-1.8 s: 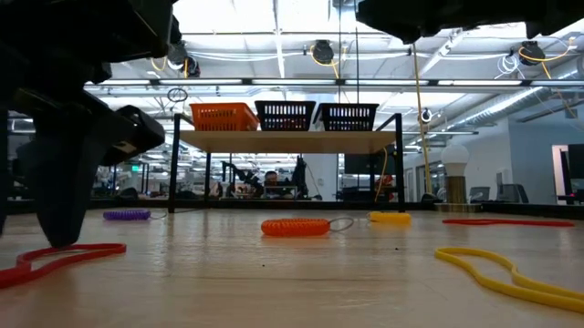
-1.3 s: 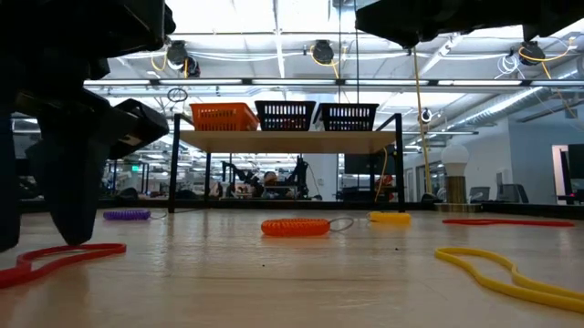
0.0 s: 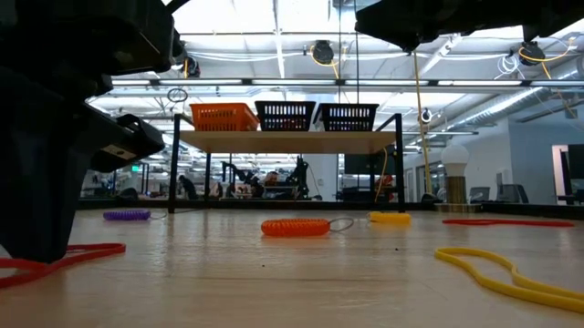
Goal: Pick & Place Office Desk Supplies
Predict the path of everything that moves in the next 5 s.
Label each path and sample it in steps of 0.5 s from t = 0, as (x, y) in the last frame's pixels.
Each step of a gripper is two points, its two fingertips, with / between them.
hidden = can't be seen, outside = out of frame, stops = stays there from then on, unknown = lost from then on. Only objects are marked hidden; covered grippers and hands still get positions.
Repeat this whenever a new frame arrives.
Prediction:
red rubber band: (53, 263) (147, 205) (243, 55) (273, 19) (270, 40) (266, 64) (275, 85) (283, 108) (287, 123) stops
robot's left gripper: outside (181, 109)/(181, 109) outside outside (269, 16)/(269, 16) (268, 25)/(268, 24) (279, 51)/(279, 51) (284, 62)/(286, 62) (303, 42)/(304, 37) outside outside
robot's right gripper: (362, 16)/(360, 24) (362, 16)/(360, 24) (362, 16)/(360, 24) (362, 15)/(360, 23) (362, 15)/(360, 23) (361, 13)/(360, 22) (361, 13)/(360, 22) (362, 14)/(360, 22) (368, 29)/(365, 39) (435, 34)/(421, 51) (458, 105)/(448, 114)

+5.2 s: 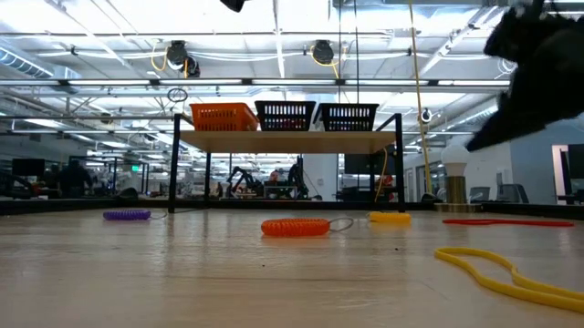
red rubber band: (507, 222) (507, 222) (507, 222) (491, 211) (465, 193) (432, 163) (390, 114) (347, 65) (318, 55) (296, 71) (288, 96)
robot's left gripper: outside (286, 22)/(284, 20) (282, 31)/(280, 31) (282, 31)/(281, 31) (282, 31)/(281, 31) (282, 36)/(281, 37) (279, 44)/(279, 43) (275, 47)/(273, 42) stops
robot's right gripper: (462, 122)/(459, 126) (486, 153)/(485, 152) (509, 200)/(506, 195) (520, 221)/(519, 217) (491, 197)/(491, 197) (416, 93)/(416, 93) (364, 22)/(364, 22) (343, 9)/(343, 9) (318, 7)/(318, 7) (303, 30)/(303, 30) (306, 34)/(308, 36)

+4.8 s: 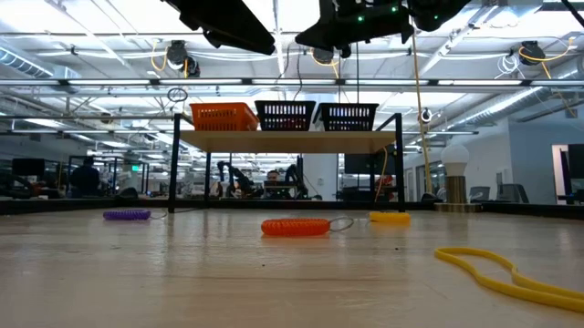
red rubber band: (289, 79) (287, 121) (287, 121) (287, 121) (287, 121) (287, 121) (287, 121) hidden hidden hidden (287, 121)
robot's left gripper: (274, 49)/(273, 43) (274, 48)/(273, 41) (290, 24)/(288, 17) outside outside outside (312, 56)/(298, 39) (351, 111)/(344, 102) (410, 158)/(399, 164) (477, 152)/(470, 159) (506, 178)/(506, 187)
robot's right gripper: (307, 35)/(307, 35) (304, 32)/(309, 37) (329, 1)/(327, 14) outside outside outside outside outside outside outside/(383, 3) (392, 5)/(385, 20)

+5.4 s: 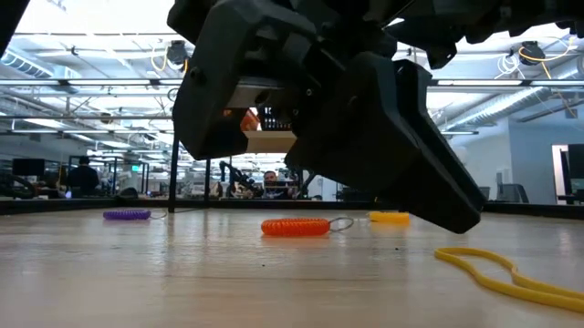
yellow rubber band: hidden hidden hidden hidden hidden hidden hidden hidden hidden (511, 96) (425, 50)
robot's left gripper: (479, 201)/(471, 217) (470, 243)/(458, 265) (451, 266)/(436, 289) (400, 304)/(374, 326) (351, 61)/(343, 64) outside outside outside stops
robot's right gripper: (393, 16)/(387, 31) (394, 17)/(387, 32) (395, 24)/(389, 38) (395, 24)/(389, 39) (415, 13)/(401, 31) (482, 66)/(467, 82) outside outside outside outside outside

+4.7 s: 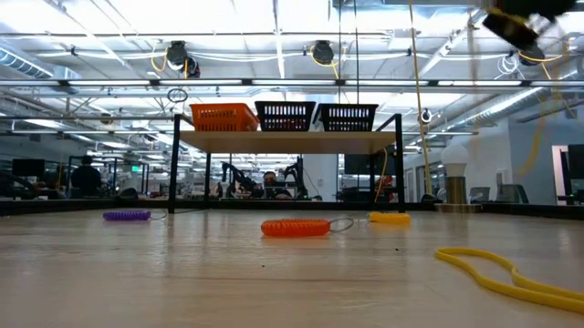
yellow rubber band: (511, 96) (368, 20) (323, 29) (308, 44) (292, 60) (285, 78) hidden hidden hidden hidden hidden
yellow rubber band: (516, 278) (516, 278) (516, 278) (516, 278) (516, 278) (516, 278) (516, 278) (516, 278) (516, 278) (516, 278) (508, 260)
robot's left gripper: outside outside outside (207, 6)/outside (206, 6)/outside (206, 6)/outside (206, 6)/outside (207, 7)/outside outside outside outside
robot's right gripper: (517, 39)/(517, 39) outside outside (313, 17)/(313, 17) (303, 22)/(303, 22) (302, 37)/(302, 37) (303, 40)/(308, 45) (328, 42)/(321, 52) outside/(415, 22) (491, 153)/(457, 168) (510, 239)/(460, 226)

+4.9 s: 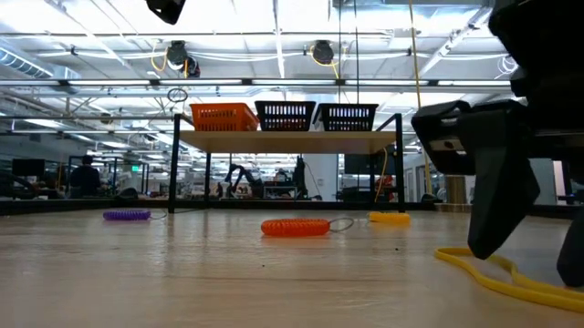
yellow rubber band: (516, 278) (479, 188) (443, 99) (404, 27) (352, 27) (320, 36) (294, 48) (279, 61) (293, 77) hidden hidden
robot's right gripper: (513, 233)/(463, 224) (494, 256)/(457, 246) (465, 225)/(465, 225) outside outside outside (304, 13)/(304, 13) (297, 28)/(297, 28) (299, 35)/(299, 35) (298, 47)/(300, 48) outside/(295, 10)

